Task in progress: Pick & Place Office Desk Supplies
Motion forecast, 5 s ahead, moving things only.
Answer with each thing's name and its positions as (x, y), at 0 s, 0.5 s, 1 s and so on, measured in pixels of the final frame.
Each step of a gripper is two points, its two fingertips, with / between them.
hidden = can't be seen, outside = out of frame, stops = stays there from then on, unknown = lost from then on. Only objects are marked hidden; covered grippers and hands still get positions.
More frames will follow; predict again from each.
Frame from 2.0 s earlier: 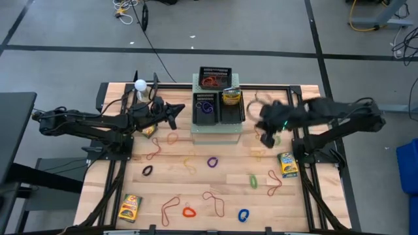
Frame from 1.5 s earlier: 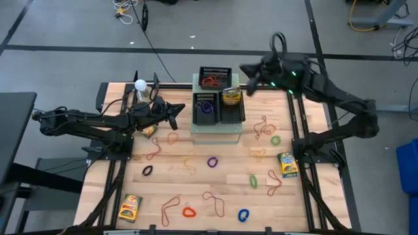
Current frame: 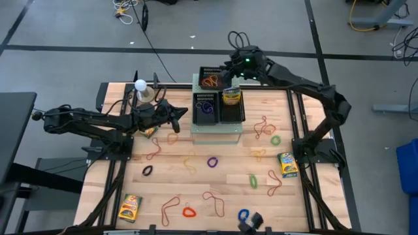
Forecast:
orange rubber band: (172, 138) hidden hidden hidden hidden hidden (169, 143) (178, 97) (207, 72) (217, 80) (216, 80)
robot's left gripper: (188, 109)/(188, 109) (189, 111)/(189, 111) (187, 134)/(187, 134) (171, 149)/(173, 151) (172, 142)/(174, 144) (172, 144)/(172, 145) (169, 145)/(170, 145) (180, 99)/(180, 99) (211, 73)/(211, 73) (213, 74)/(215, 77) (207, 98)/(207, 98)
robot's right gripper: (220, 68)/(225, 64) (236, 89)/(237, 88) (241, 117)/(241, 116) stops

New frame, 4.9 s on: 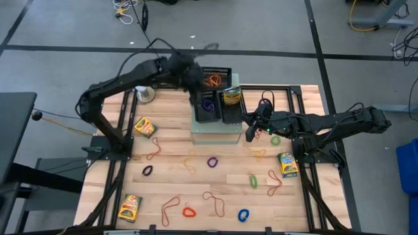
green hair tie: (253, 181) (253, 181) (253, 181) (253, 181) (253, 181) (253, 181) (253, 181) (253, 181) (253, 181) (253, 181) (246, 172)
robot's left gripper: (206, 88)/(207, 90) (207, 109)/(207, 109) (201, 118)/(201, 118) (197, 114)/(197, 114) (196, 113)/(196, 113) (185, 111)/(185, 111) (187, 129)/(187, 129) (186, 132)/(186, 132) (186, 129)/(186, 130) (185, 128)/(186, 129) (188, 133)/(188, 133)
robot's right gripper: (239, 115)/(239, 115) (239, 115)/(239, 115) (239, 115)/(239, 115) (242, 111)/(243, 111) (247, 114)/(247, 114) (241, 117)/(241, 117) (250, 132)/(250, 132) (257, 165)/(257, 164) (255, 186)/(257, 180) (255, 183)/(256, 181) (250, 175)/(250, 174)

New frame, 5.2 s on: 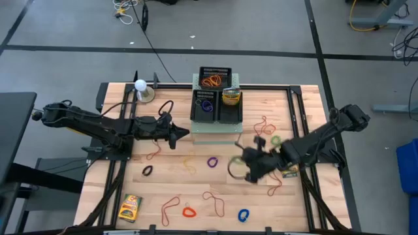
green hair tie: (238, 161) (218, 138) (217, 137) (215, 136) (209, 121) (201, 102) (205, 107) (208, 110) stops
robot's left gripper: (189, 131)/(190, 132) (200, 130)/(202, 134) (215, 135)/(217, 141) (216, 136)/(216, 137) (204, 128)/(204, 129) (201, 103)/(202, 104) (203, 98)/(206, 102) (198, 105)/(199, 107) (186, 123)/(186, 123) (182, 129)/(182, 129) (182, 127)/(182, 128)
robot's right gripper: (241, 158)/(241, 158) (222, 135)/(222, 134) (218, 134)/(218, 134) (217, 135)/(218, 134) (217, 138)/(219, 131) (218, 134)/(219, 131) (219, 130)/(220, 130) (225, 126)/(225, 125) (239, 129)/(239, 129) (244, 137)/(244, 137) (249, 144)/(251, 141)

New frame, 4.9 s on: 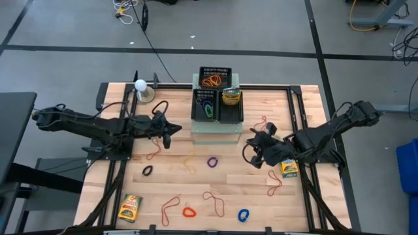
yellow rubber band: hidden hidden (259, 155) (259, 155) hidden hidden hidden hidden hidden (257, 155) (241, 124)
robot's right gripper: (247, 142)/(248, 140) (258, 149)/(263, 145) (262, 160)/(265, 158) (258, 156)/(265, 154) (258, 157)/(262, 154) (258, 156)/(258, 156) (257, 160)/(259, 153) (256, 159)/(257, 153) (255, 158)/(255, 158) (254, 156)/(254, 156) (238, 129)/(238, 129)

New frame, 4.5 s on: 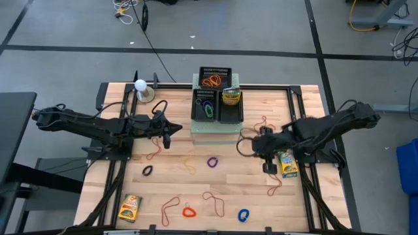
yellow rubber band: (257, 155) (241, 124) (224, 93) (215, 74) (216, 73) (215, 77) stops
robot's left gripper: (182, 127)/(183, 127) (182, 127)/(183, 127) (182, 127)/(183, 127) (182, 127)/(183, 127) (182, 127)/(183, 127) (182, 127)/(183, 127) (183, 126)/(183, 127) (183, 125)/(183, 125) (184, 123)/(184, 124) (185, 137)/(185, 137) (182, 146)/(182, 147)
robot's right gripper: (254, 156)/(254, 156) (238, 129)/(238, 129) (218, 83)/(218, 83) (217, 71)/(217, 71) (217, 71)/(218, 70) (217, 71)/(221, 67) (242, 85)/(242, 85) (248, 118)/(248, 118) (250, 129)/(250, 128) (253, 138)/(253, 137) (251, 143)/(251, 143)

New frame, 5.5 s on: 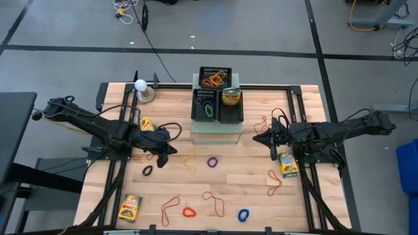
red rubber band: (154, 149) (154, 149) (154, 149) (154, 149) (154, 149) (154, 149) hidden hidden (159, 115) (183, 75) (205, 65)
robot's left gripper: (177, 152)/(177, 152) (170, 164)/(170, 164) (154, 178)/(154, 179) (146, 178)/(149, 181) (151, 157)/(157, 163) (156, 150)/(162, 155) (157, 152)/(159, 154) (157, 148)/(157, 148) (157, 112)/(157, 112) (184, 71)/(184, 71) (212, 67)/(212, 67)

